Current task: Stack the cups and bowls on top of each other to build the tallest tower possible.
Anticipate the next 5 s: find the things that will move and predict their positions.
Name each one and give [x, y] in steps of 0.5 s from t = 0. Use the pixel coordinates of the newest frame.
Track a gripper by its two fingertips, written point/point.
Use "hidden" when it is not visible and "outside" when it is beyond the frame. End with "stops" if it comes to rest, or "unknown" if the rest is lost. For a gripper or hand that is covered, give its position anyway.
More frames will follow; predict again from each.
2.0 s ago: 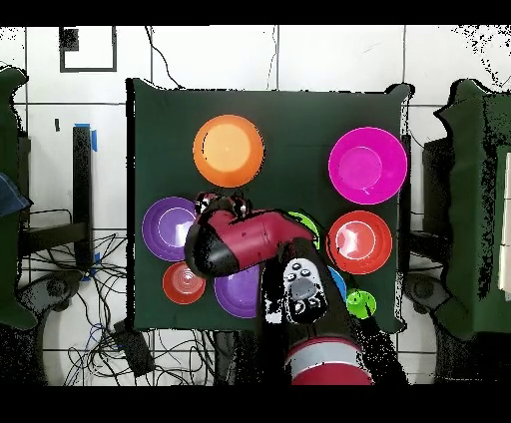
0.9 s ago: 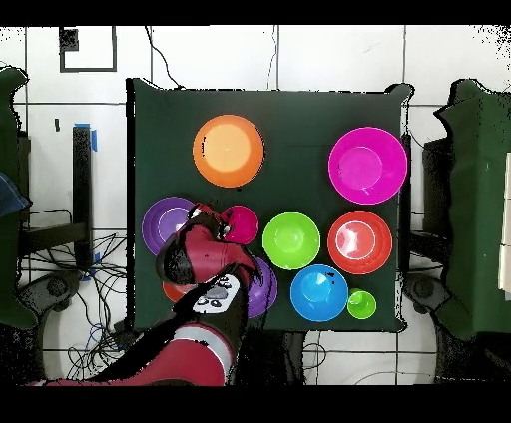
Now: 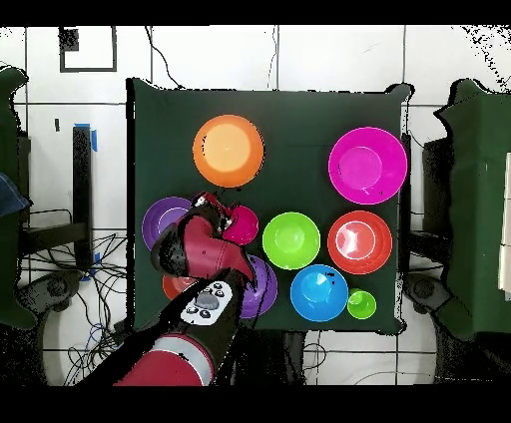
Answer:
gripper: [223, 189]/[235, 199] [221, 177]/[233, 187] [209, 166]/[220, 177] [205, 161]/[216, 172] [206, 159]/[216, 170] [203, 155]/[213, 166] [203, 152]/[214, 164] [210, 152]/[221, 163] [214, 149]/[224, 161] [213, 147]/[224, 159] [214, 152]/[224, 164]

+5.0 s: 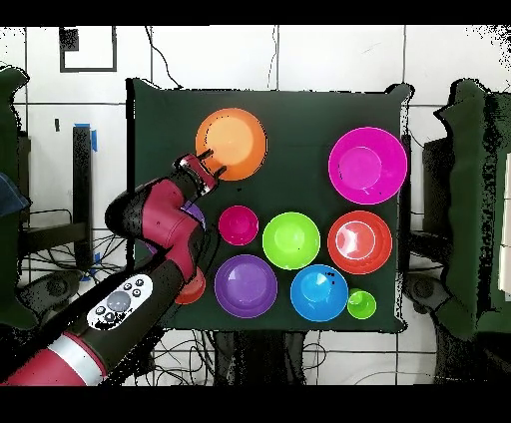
orange bowl: [232, 144] [232, 144] [232, 144] [232, 144] [232, 144] [232, 144] [236, 144] [239, 144] [240, 144] [242, 145] [245, 145]
gripper: [213, 152]/[223, 164] [205, 148]/[215, 160] [202, 139]/[212, 152] [197, 135]/[206, 149] [191, 134]/[199, 147] [192, 133]/[200, 146] [197, 133]/[204, 147] [200, 133]/[207, 147] [202, 135]/[209, 148] [207, 139]/[214, 153] [209, 139]/[216, 152]

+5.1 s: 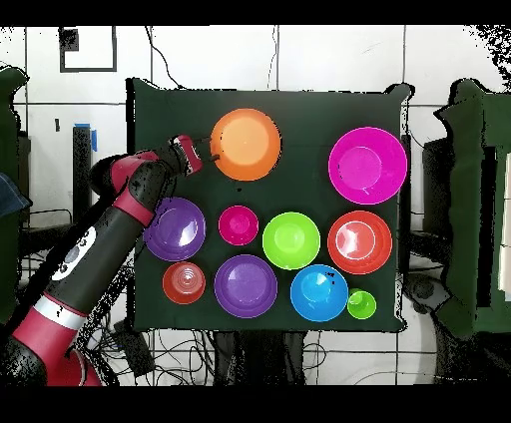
orange bowl: [246, 144] [253, 143] [261, 143] [266, 144] stops
gripper: [211, 138]/[218, 152] [220, 138]/[226, 152] [234, 140]/[238, 154] [238, 142]/[243, 157] [239, 141]/[244, 156] [234, 139]/[239, 153] [227, 138]/[233, 153] [225, 141]/[231, 156] [237, 145]/[244, 160] [252, 155]/[259, 170] [258, 171]/[265, 185]

